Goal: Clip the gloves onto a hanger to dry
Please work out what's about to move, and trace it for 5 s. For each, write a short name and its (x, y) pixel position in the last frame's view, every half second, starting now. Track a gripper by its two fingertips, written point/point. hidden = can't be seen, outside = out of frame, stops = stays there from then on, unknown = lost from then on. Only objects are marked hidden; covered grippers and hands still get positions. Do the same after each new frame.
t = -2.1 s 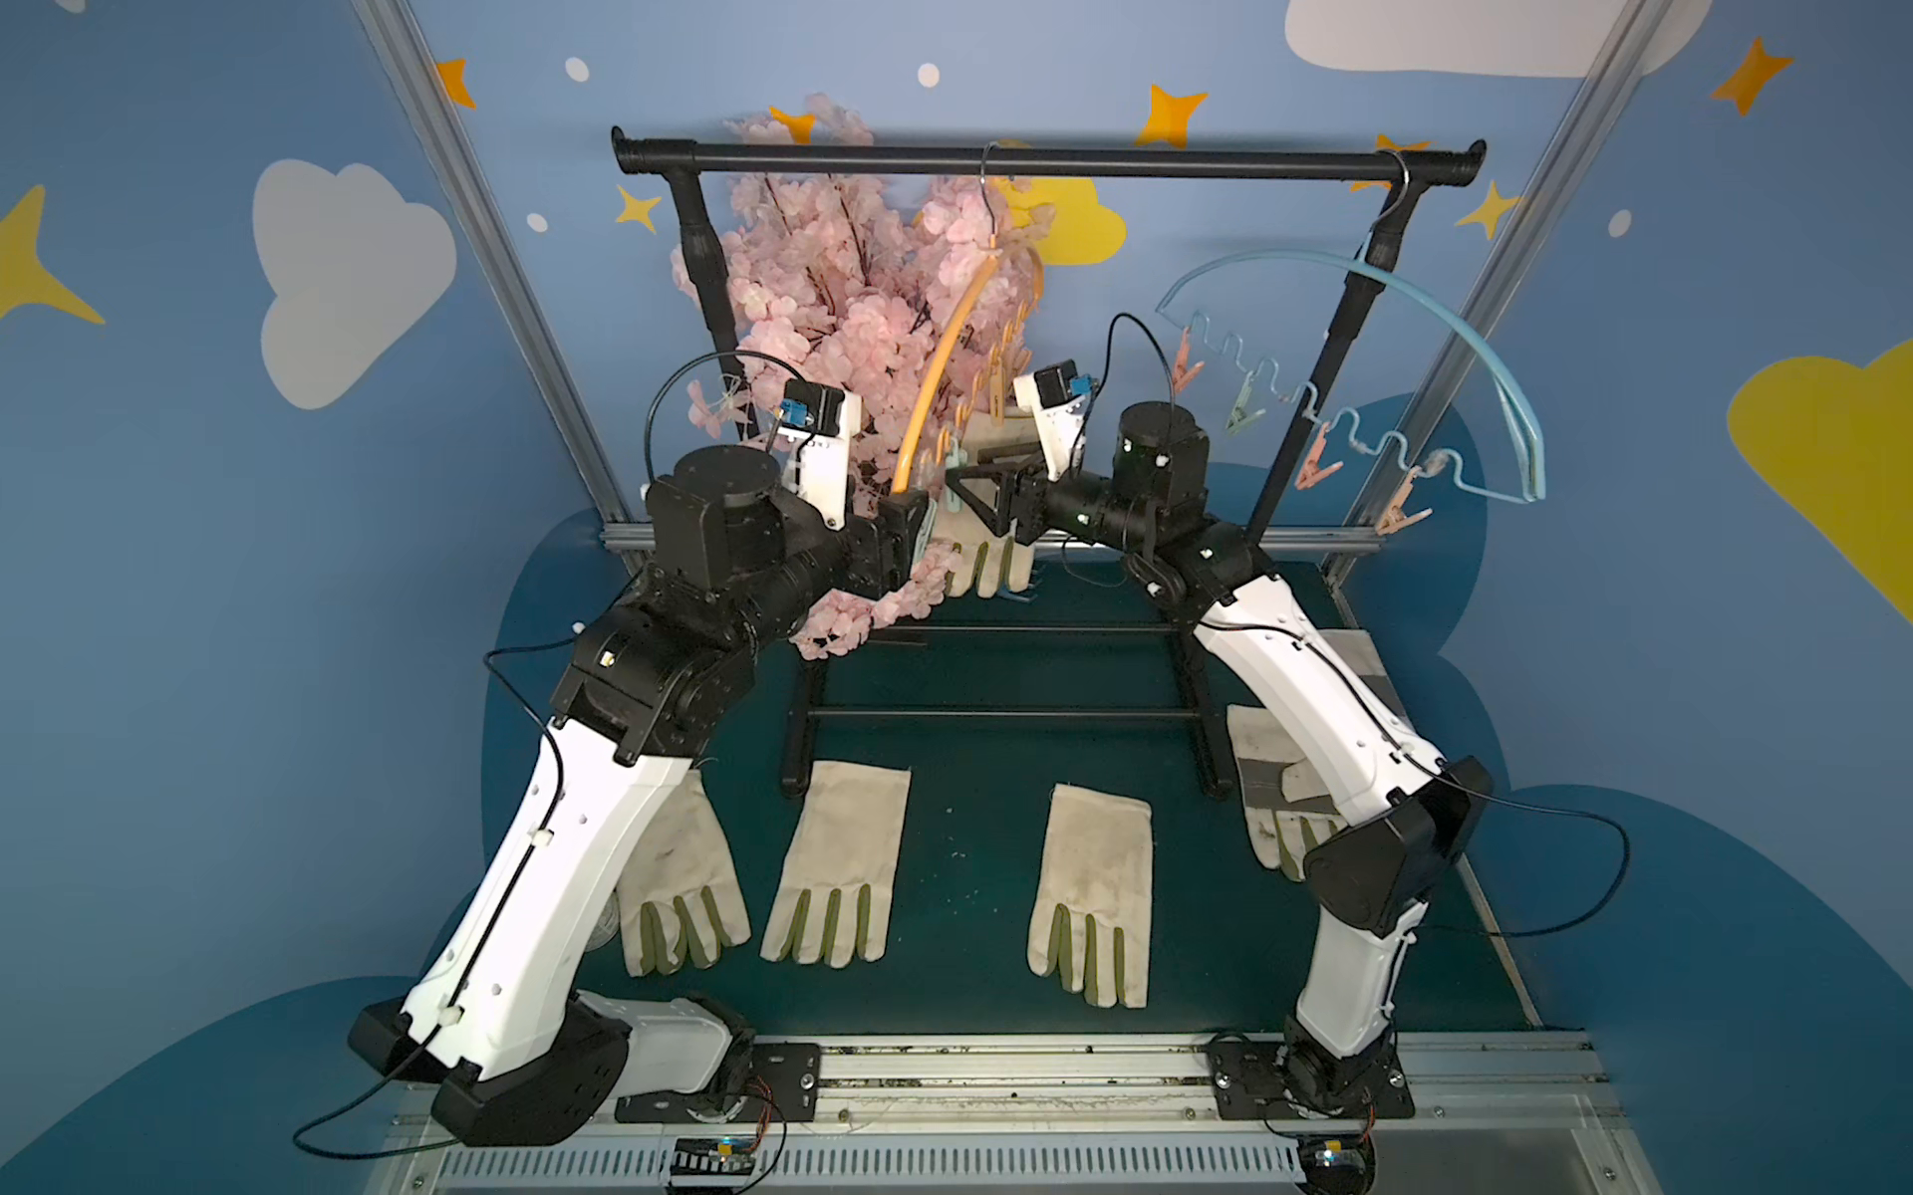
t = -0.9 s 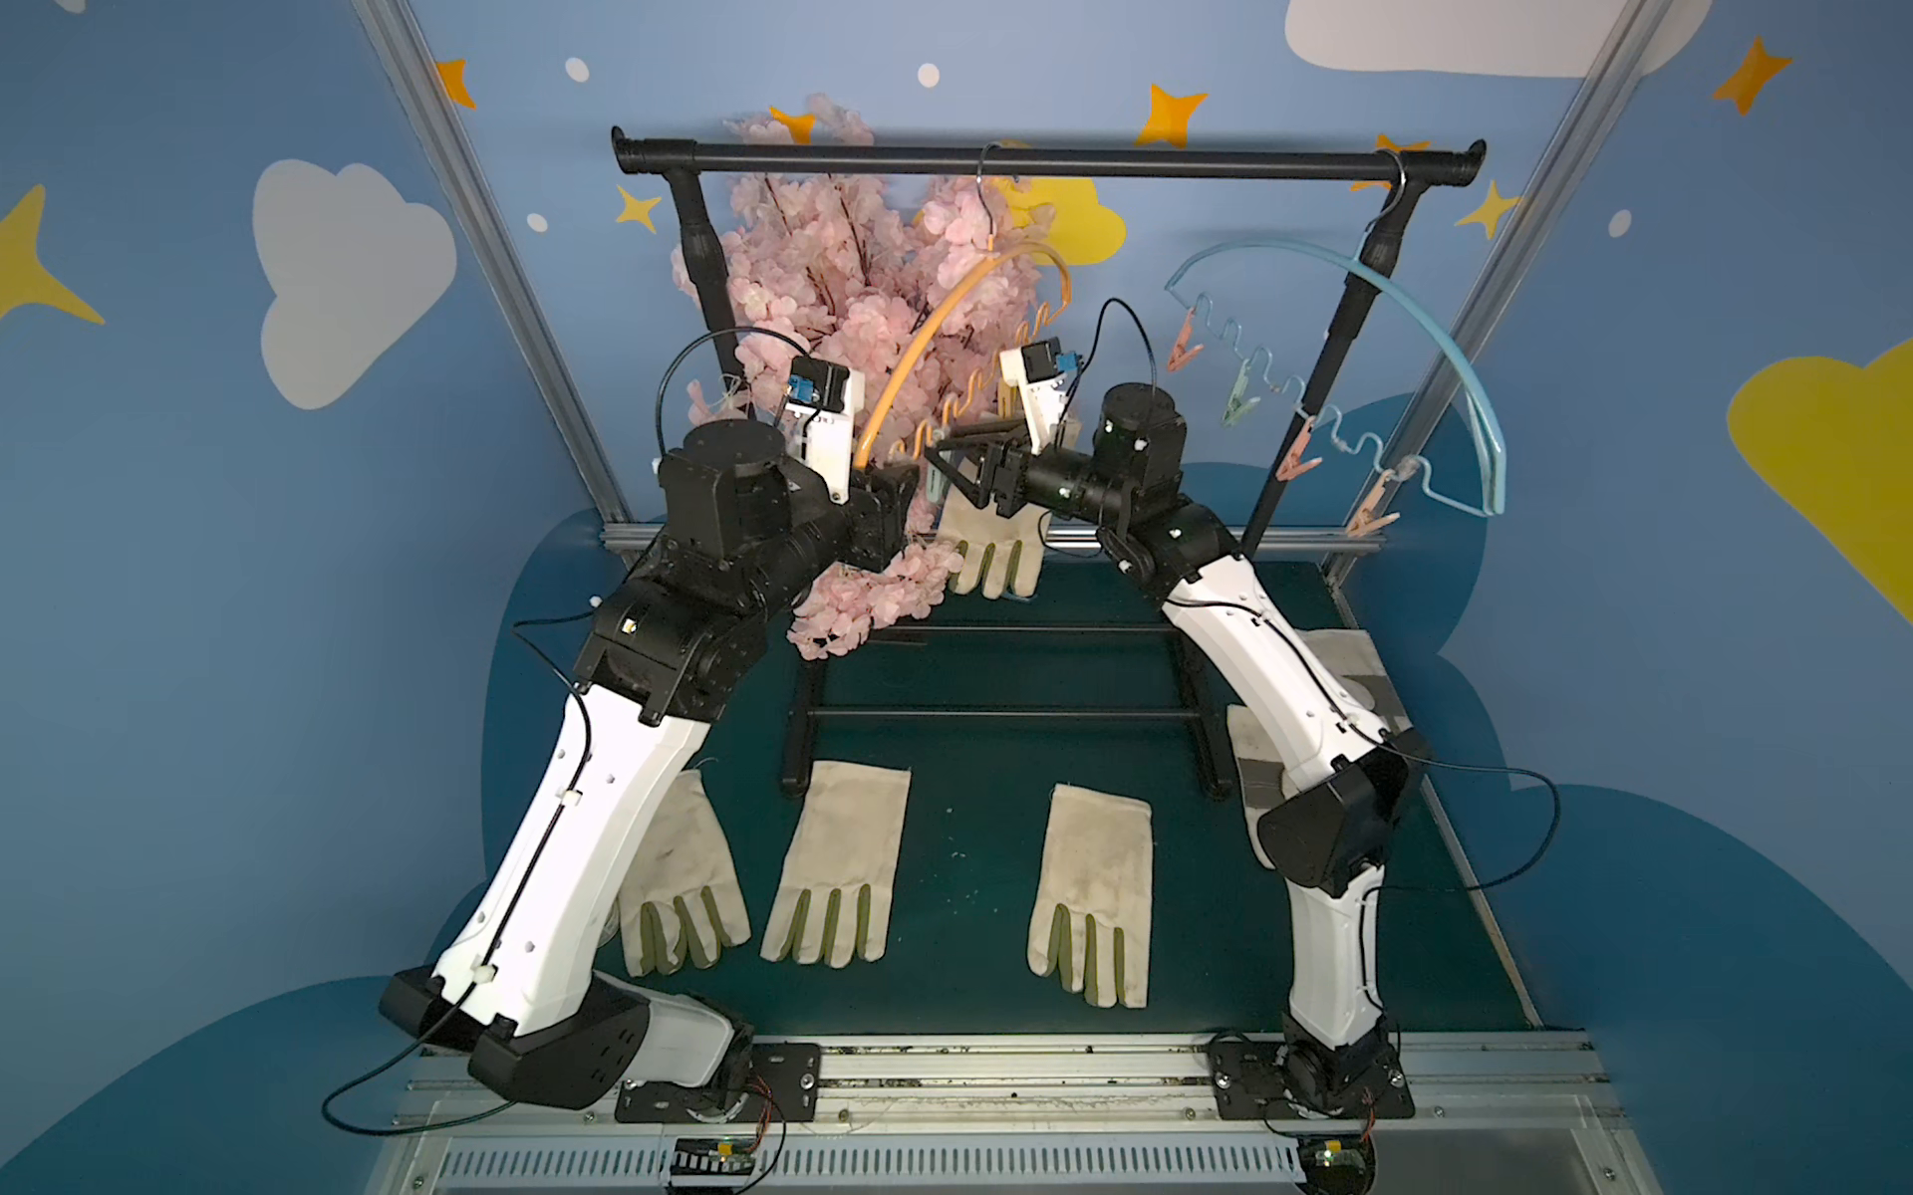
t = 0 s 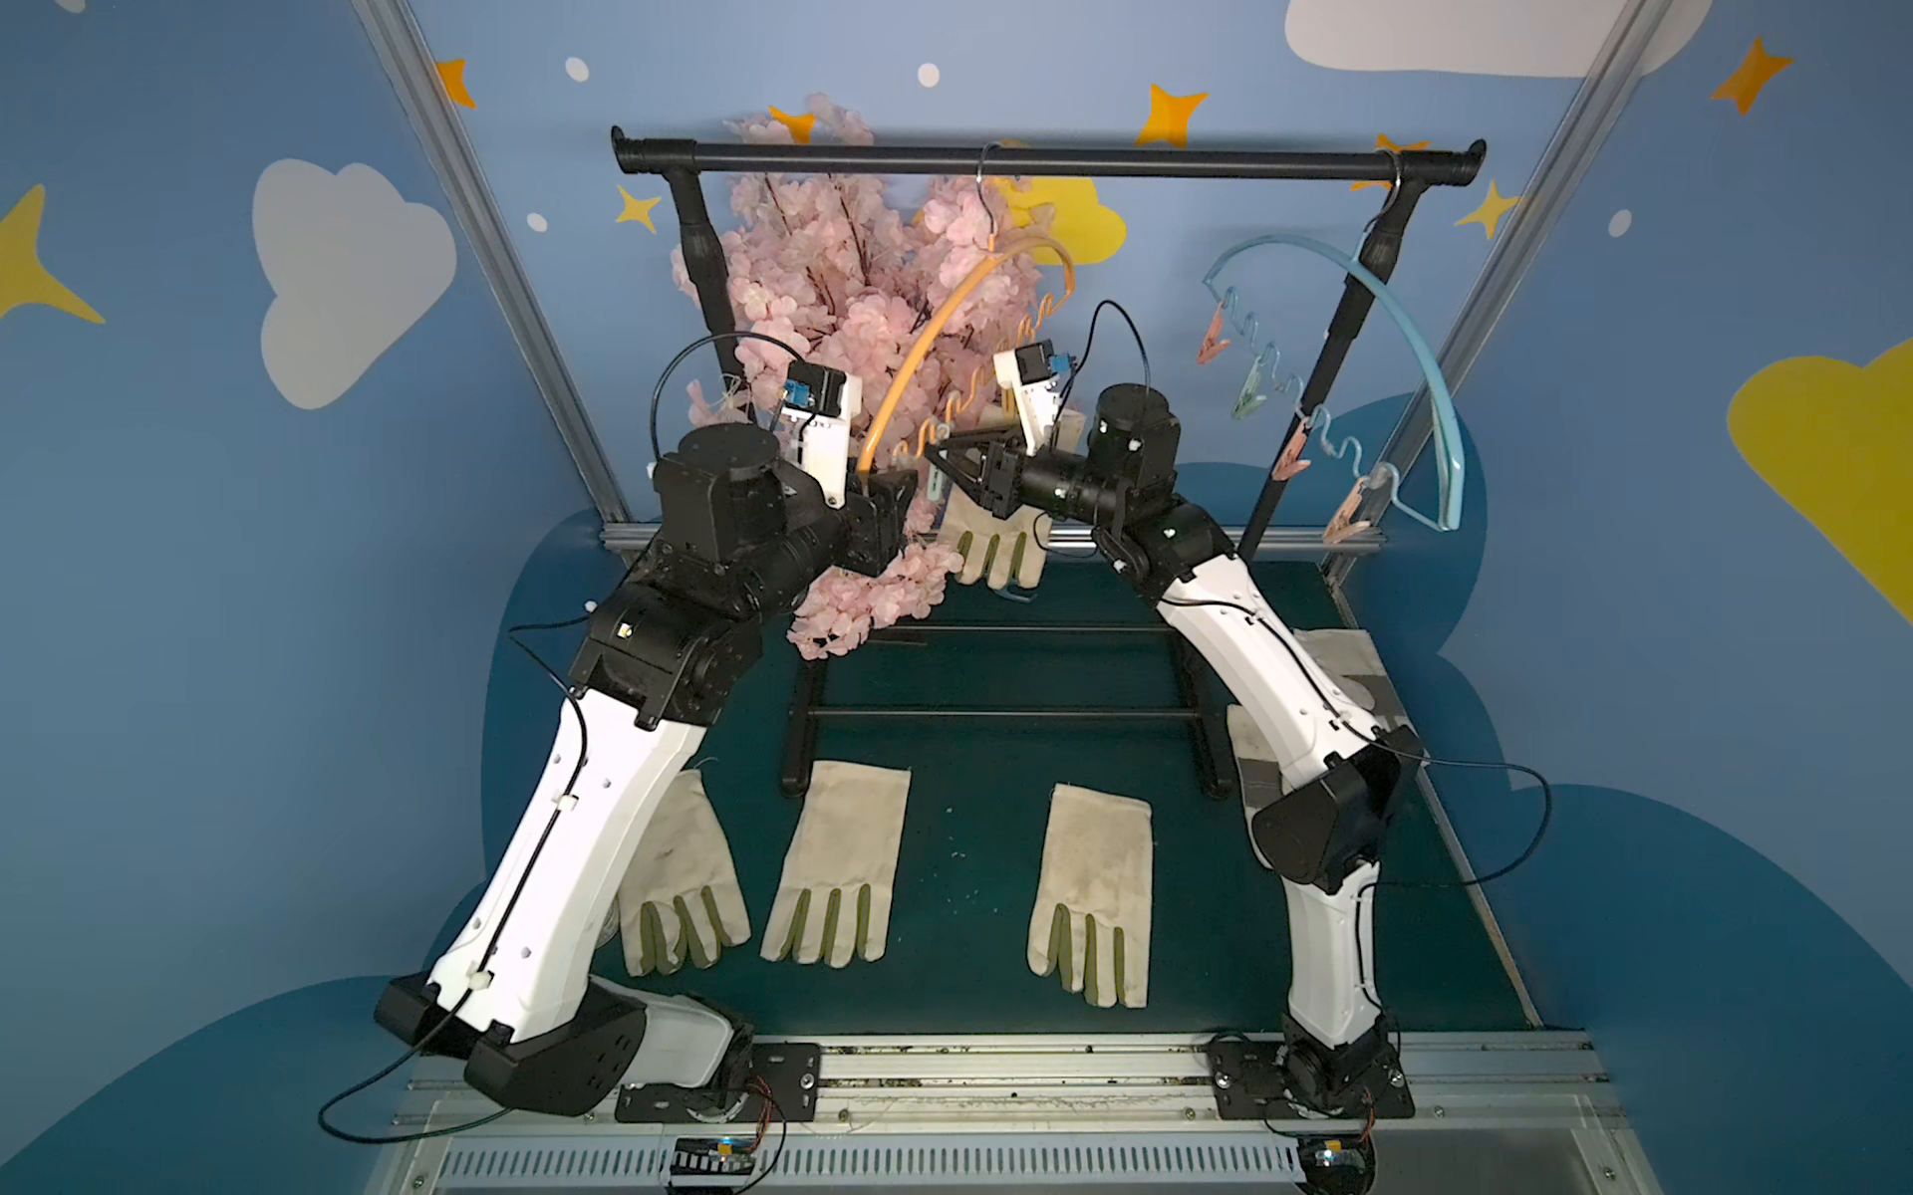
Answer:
cream glove with green fingers: (1091, 893) (1091, 893) (1091, 893) (1091, 893) (1094, 896) (1050, 852) (981, 780) (922, 702) (929, 634) (921, 610) (923, 605)
blue clip hanger: (1336, 373) (1334, 376) (1327, 376) (1319, 376) (1310, 376) (1304, 375) (1295, 374) (1291, 373) (1291, 373) (1298, 374) (1307, 376)
robot's left gripper: (865, 466)/(914, 480) (813, 641)/(860, 645) (941, 799)/(974, 795) (1044, 808)/(1074, 806) (1060, 804)/(1097, 810) (1049, 812)/(1050, 812) (1003, 714)/(1004, 715) (925, 628)/(926, 628) (918, 544)/(919, 544) (908, 517)/(909, 517) (915, 519)/(916, 519)

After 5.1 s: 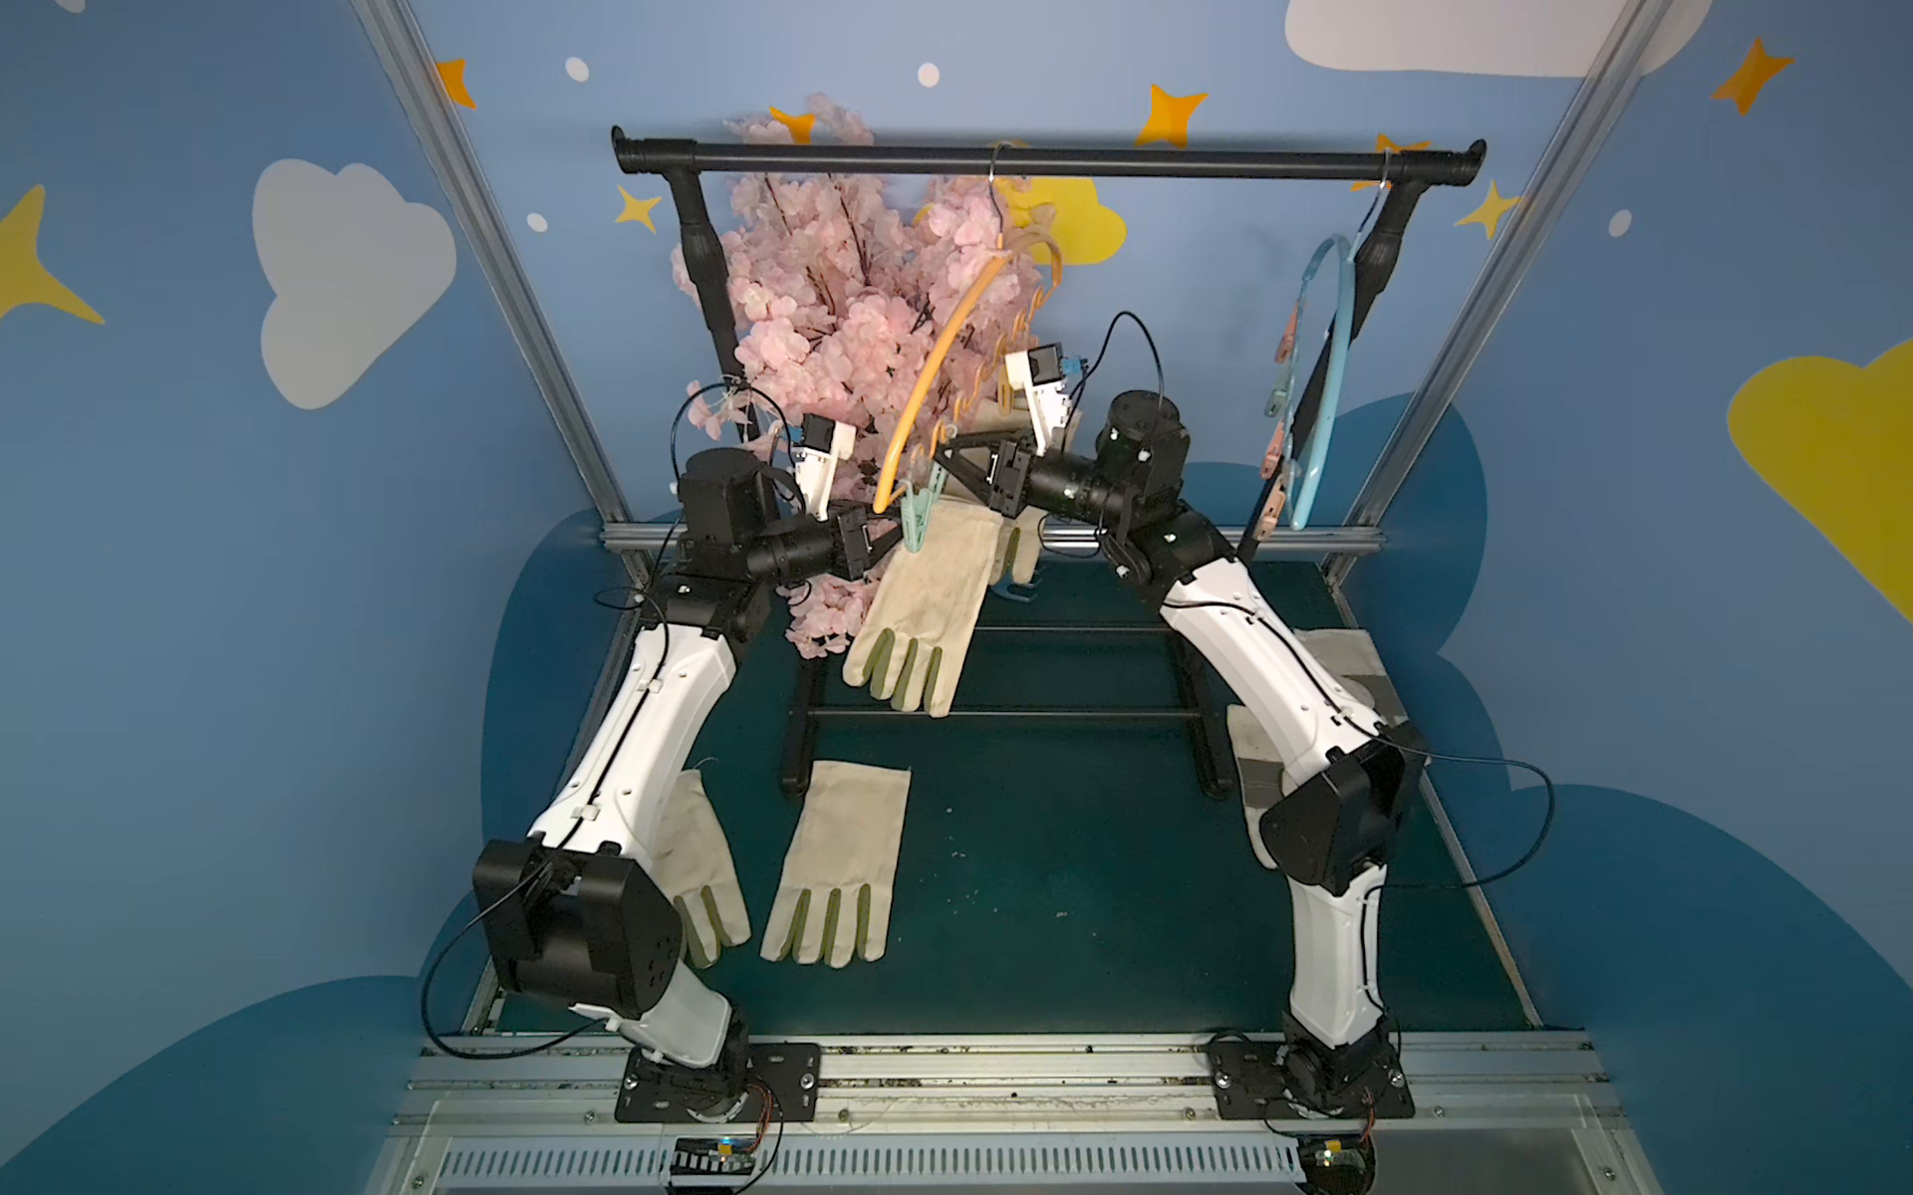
cream glove with green fingers: (924, 603) (930, 599) (938, 597) (947, 595) (969, 585) (985, 577) (960, 582) stops
robot's left gripper: (916, 519)/(917, 519) (914, 506)/(915, 506) (916, 496)/(916, 496) (901, 514)/(923, 517) (840, 606)/(879, 606) (829, 607)/(874, 607) (876, 506)/(929, 516) (880, 470)/(912, 477) stops
robot's right gripper: (935, 445)/(941, 442) (934, 445)/(940, 442) (930, 447)/(947, 439) (932, 474)/(958, 466) (983, 498)/(1017, 485) (960, 532)/(990, 512) (942, 515)/(973, 494) (933, 515)/(963, 494) (912, 505)/(943, 484) (891, 507)/(919, 493) (891, 500)/(916, 488)

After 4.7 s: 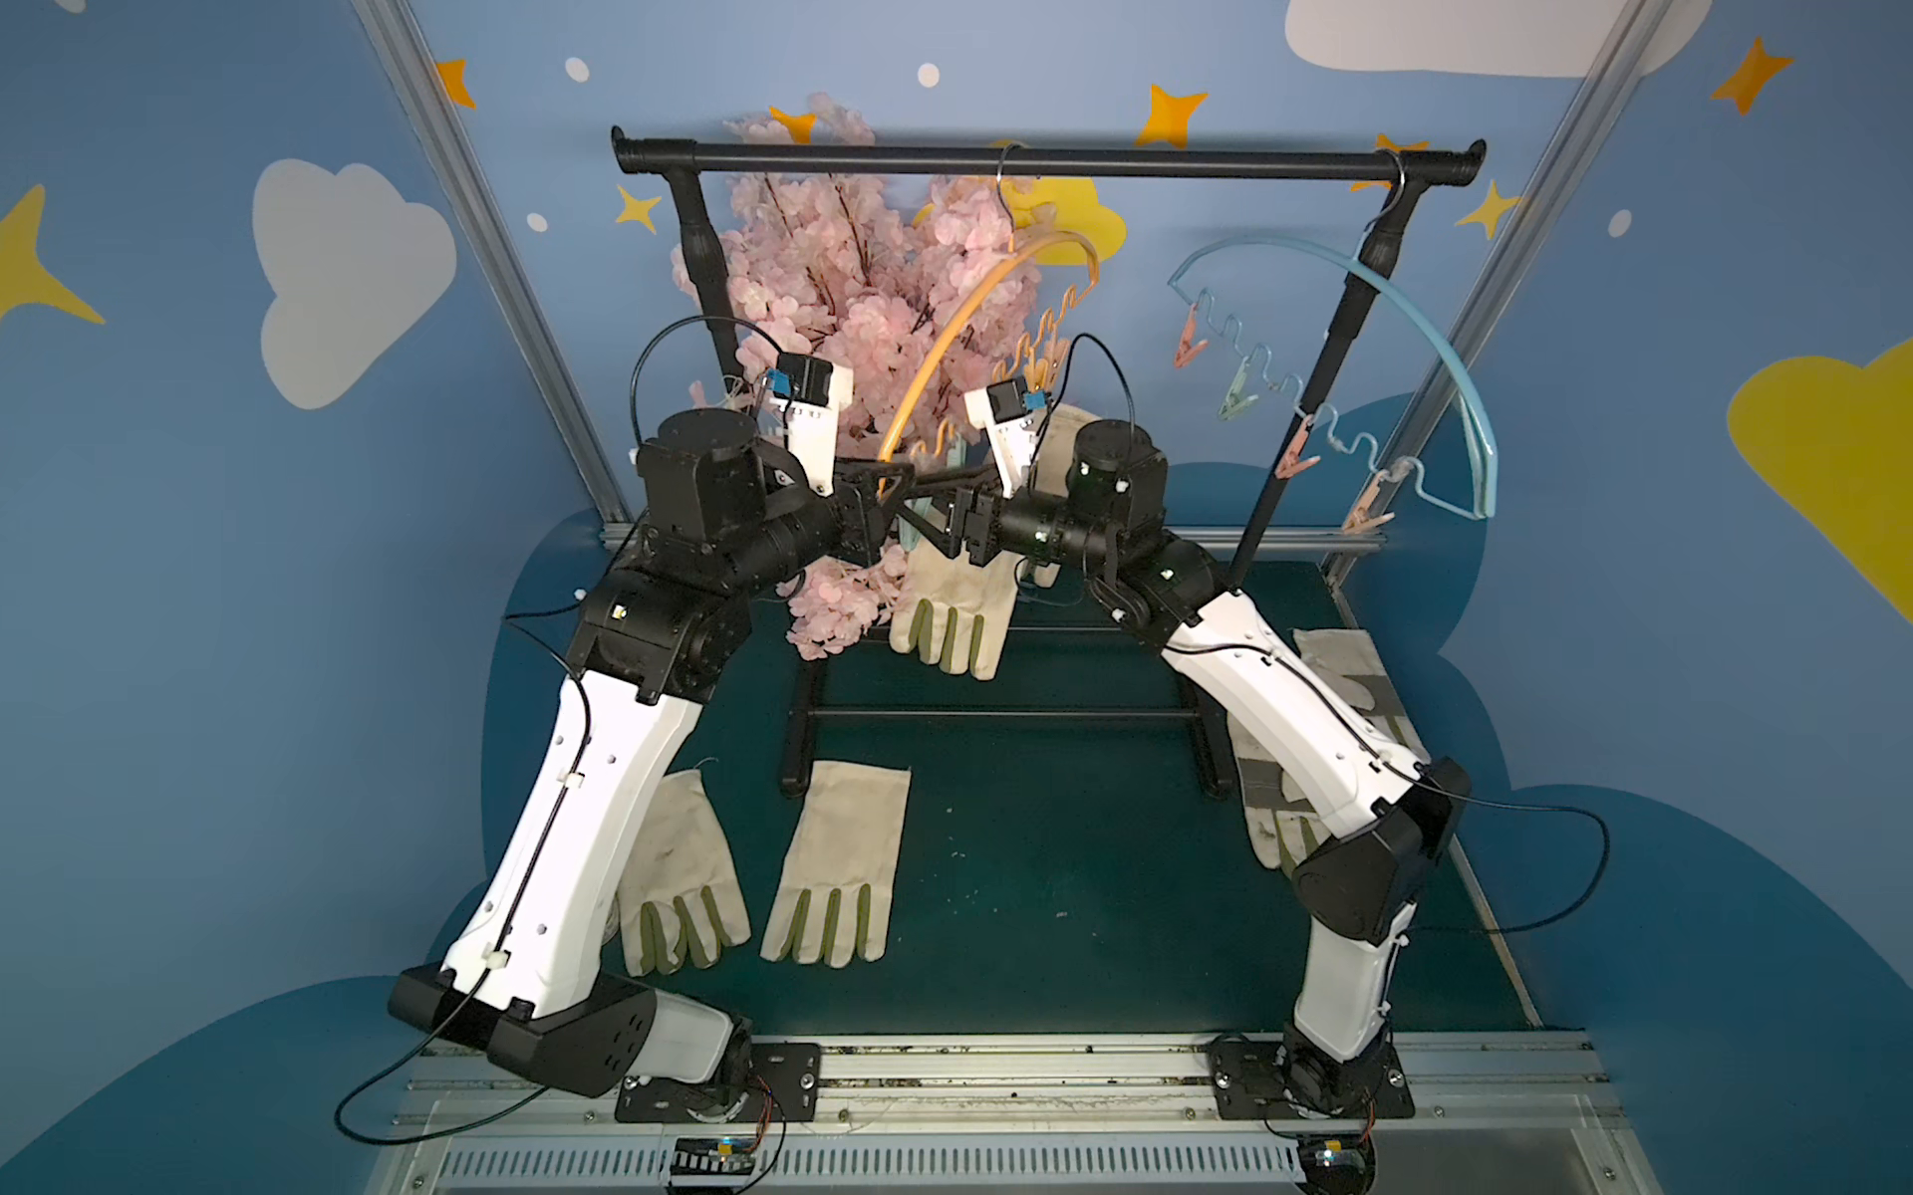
cream glove with green fingers: (840, 863) (840, 863) (840, 863) (840, 863) (840, 863) (840, 863) (855, 878) (873, 893) (873, 899) stops
robot's left gripper: (891, 469)/(912, 474) (891, 469)/(913, 474) (890, 469)/(914, 475) (830, 508)/(871, 513) (771, 739)/(806, 730) (805, 802)/(837, 789) (835, 821)/(865, 807) (844, 785)/(878, 774) (860, 798)/(894, 794) (861, 803)/(898, 800) (863, 819)/(900, 818)

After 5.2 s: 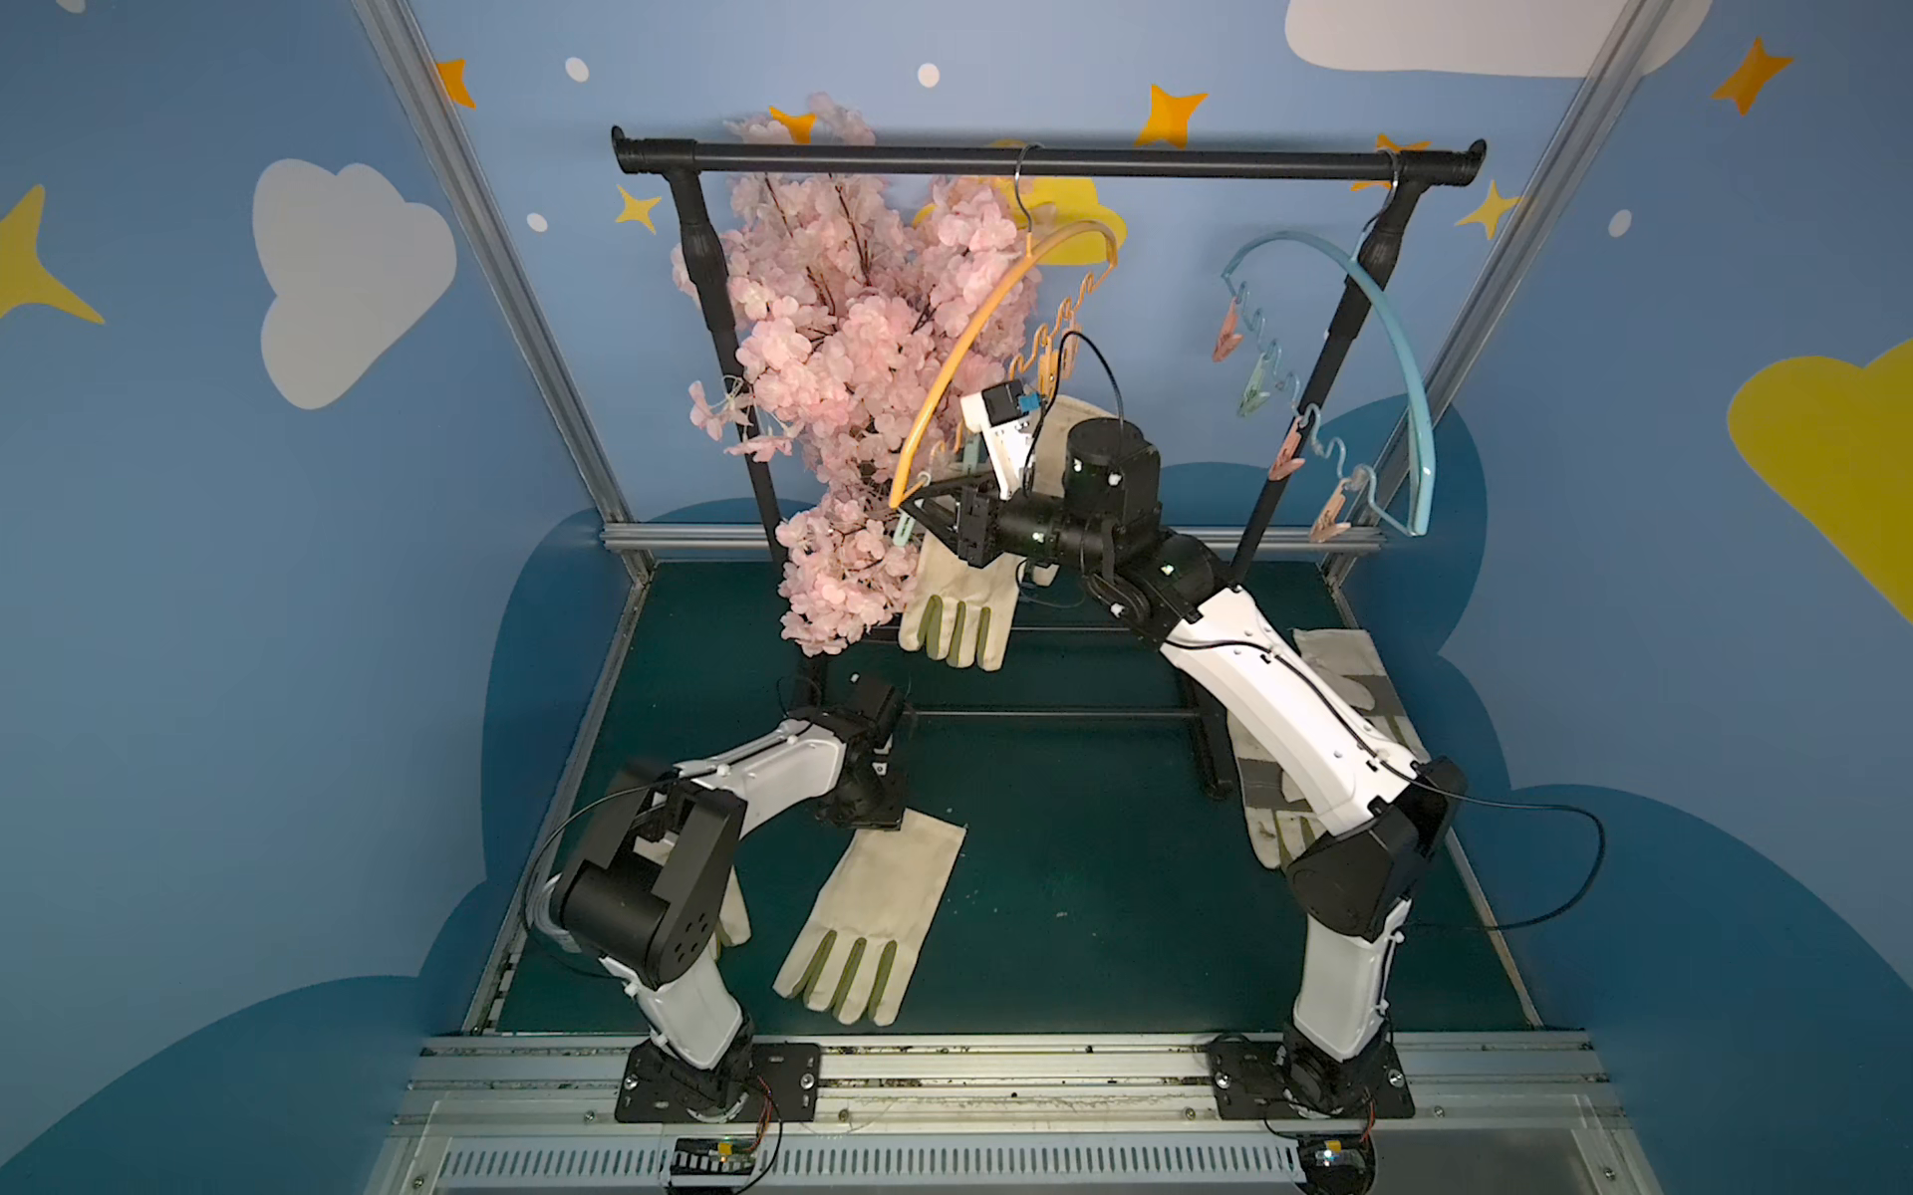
cream glove with green fingers: (962, 562) (967, 561) (972, 559) (974, 560) (974, 562) (975, 562) (981, 563) (998, 556) (998, 556) (1011, 565) (1013, 565)
cream glove with green fingers: (873, 911) (883, 826) (893, 741) (896, 669) (887, 626) (879, 617) (886, 608) (968, 603) (980, 603) (1006, 620) (1006, 623)
cream glove with green fingers: (1040, 490) (1045, 489) (1049, 488) (1049, 490) (1045, 495) (1050, 492) (1042, 495) (1049, 475) (1025, 466) stops
robot's left gripper: (866, 824)/(899, 826) (875, 820)/(876, 820) (880, 699)/(880, 699) (865, 580)/(866, 580) (864, 550)/(865, 550) (865, 533)/(866, 534) (864, 535)/(873, 538) (839, 574)/(874, 580) (734, 678)/(783, 663) (749, 654)/(800, 638) (913, 529)/(971, 536)
robot's right gripper: (904, 497)/(914, 493) (904, 497)/(914, 492) (907, 499)/(916, 495) (906, 499)/(913, 495) (905, 500)/(913, 496) (905, 501)/(912, 497) (901, 508)/(925, 495) (955, 517)/(987, 501) (1012, 591)/(1050, 569) (1094, 619)/(1133, 594) (1262, 498)/(1314, 480)

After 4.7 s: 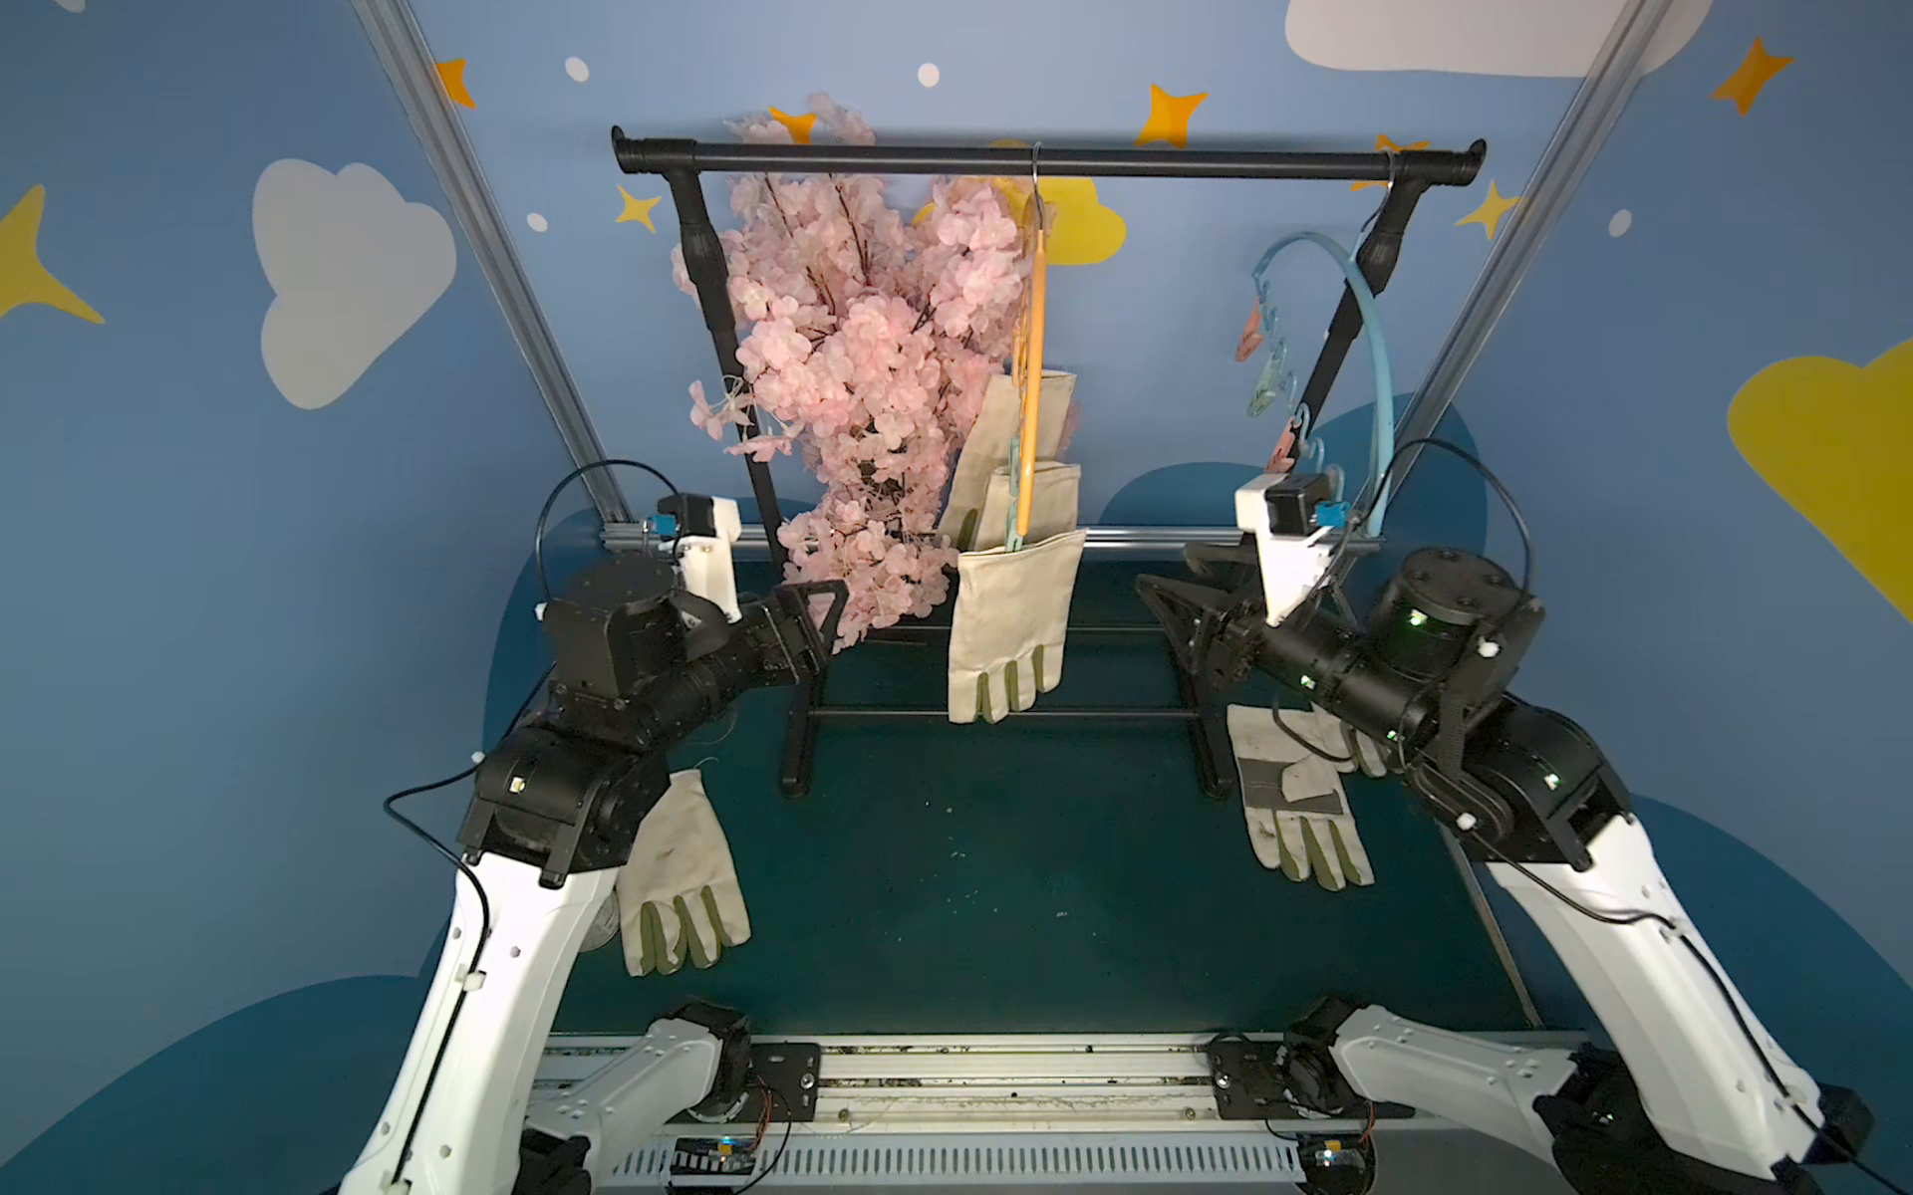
cream glove with green fingers: (1013, 624) (1001, 622) (988, 619) (982, 611) (975, 612) (974, 611) (977, 612) (982, 617) (994, 618) stops
cream glove with green fingers: (1007, 463) (1014, 464) (1020, 466) (1033, 468) (1044, 471) (1048, 470) (1047, 469) (1034, 467) stops
blue clip hanger: (1324, 376) (1320, 376) (1317, 376) (1299, 375) (1279, 372) (1280, 368) (1270, 363) (1239, 359) (1215, 361) (1197, 364) (1192, 364)
robot's left gripper: (794, 600)/(847, 592) (1004, 506)/(1063, 520) (1087, 484)/(1151, 509) (1115, 470)/(1180, 498) (1167, 474)/(1226, 503) (1194, 459)/(1239, 480) (1195, 451)/(1211, 458) (1139, 436)/(1148, 440) (1075, 416)/(1082, 419) (1044, 407)/(1052, 410) (1038, 404)/(1045, 407)
robot's right gripper: (1142, 580)/(1185, 553) (1328, 456)/(1386, 448) (1361, 407)/(1417, 410) (1276, 397)/(1298, 401) (1276, 381)/(1297, 385) (1282, 376)/(1304, 381) (1283, 389)/(1307, 393) (1284, 385)/(1311, 389) (1252, 399)/(1283, 399) (1211, 418)/(1252, 410) (1197, 418)/(1242, 402)

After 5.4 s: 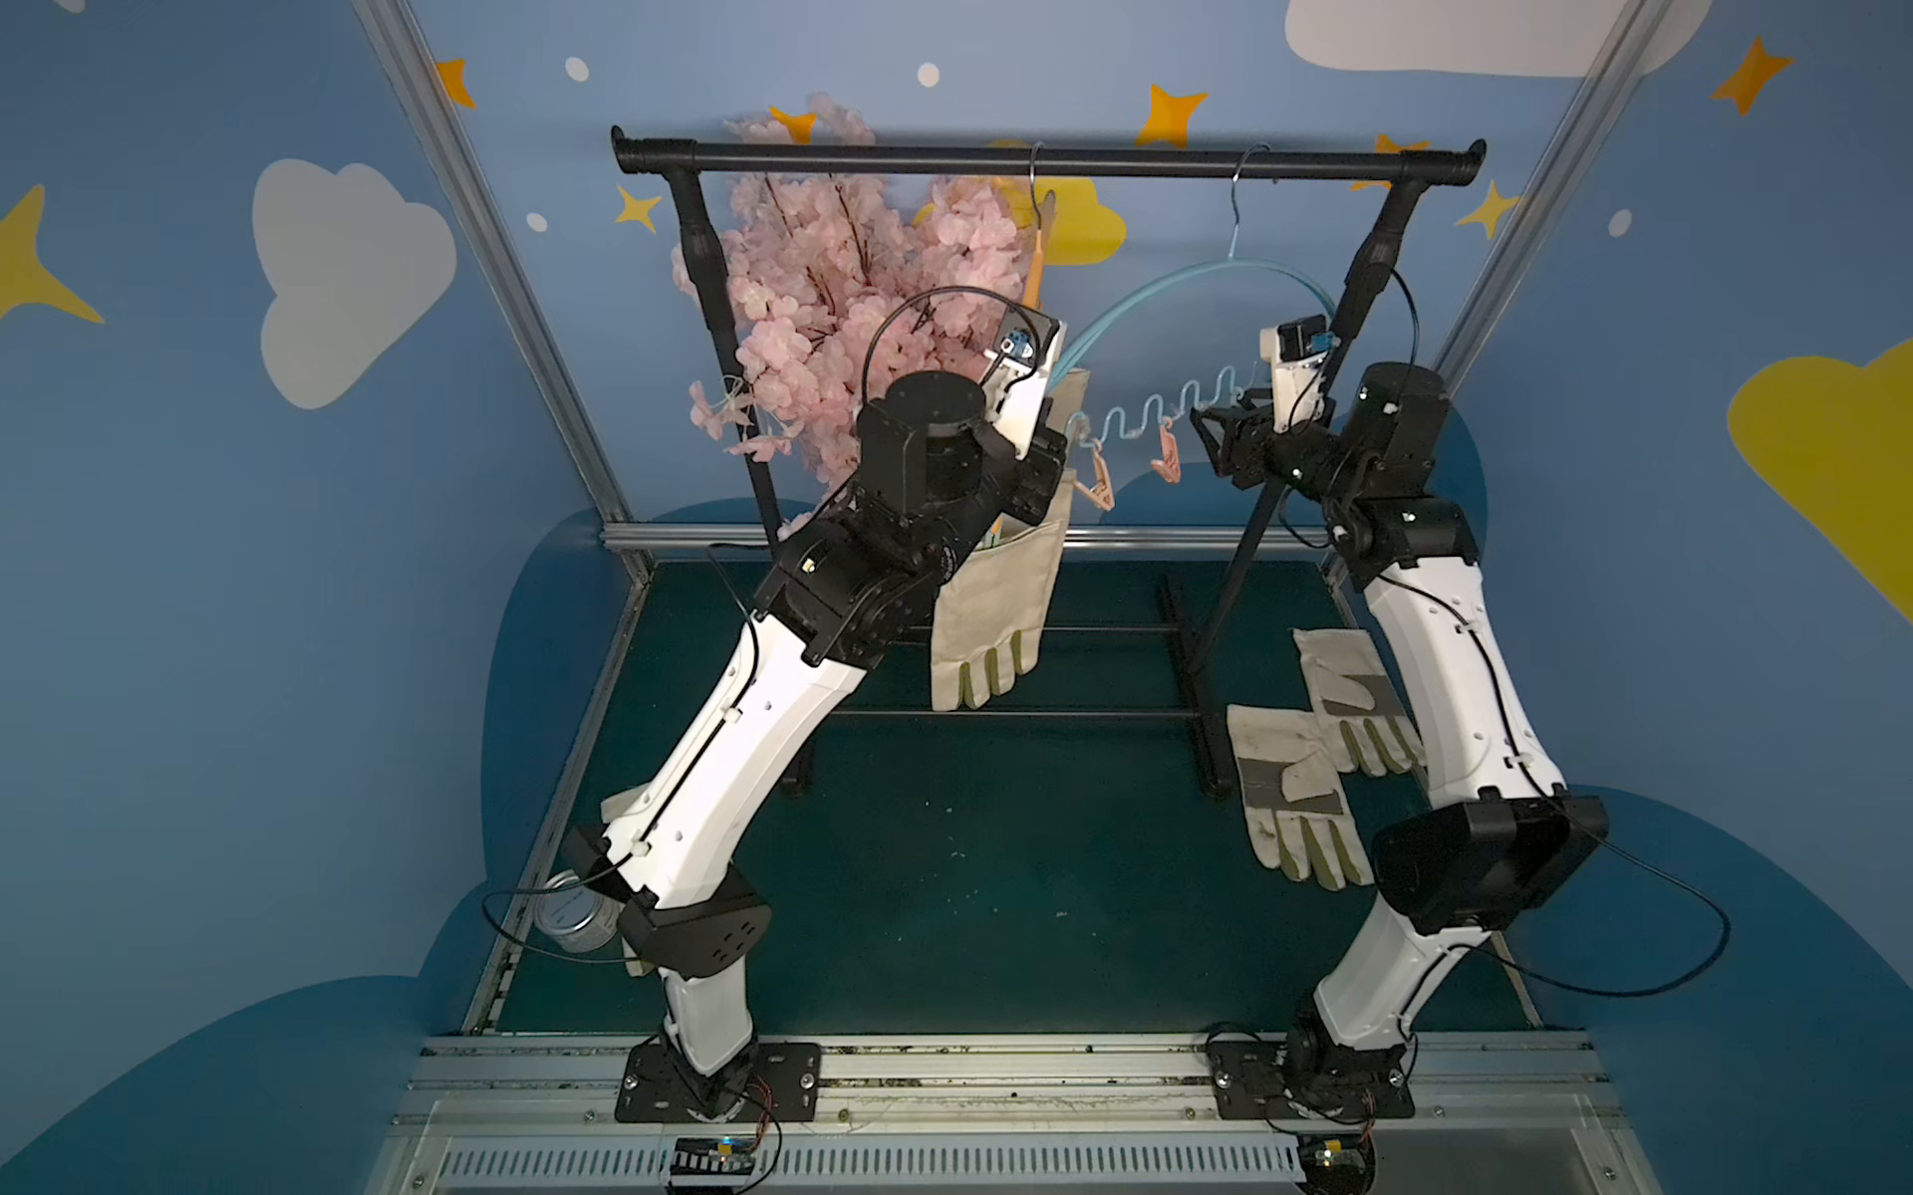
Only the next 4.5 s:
cream glove with green fingers: (675, 872) (675, 872) (675, 872) (675, 872) (675, 872) (675, 872) (675, 872) (675, 872) (675, 872) (706, 849)
robot's left gripper: (1038, 403)/(1044, 406) (1039, 403)/(1045, 406) (1038, 402)/(1045, 405) (1039, 403)/(1046, 406) (1015, 403)/(1087, 437) (799, 538)/(890, 555) (658, 797)/(718, 757) (672, 791)/(714, 755) (668, 808)/(706, 781) (701, 791)/(702, 791)

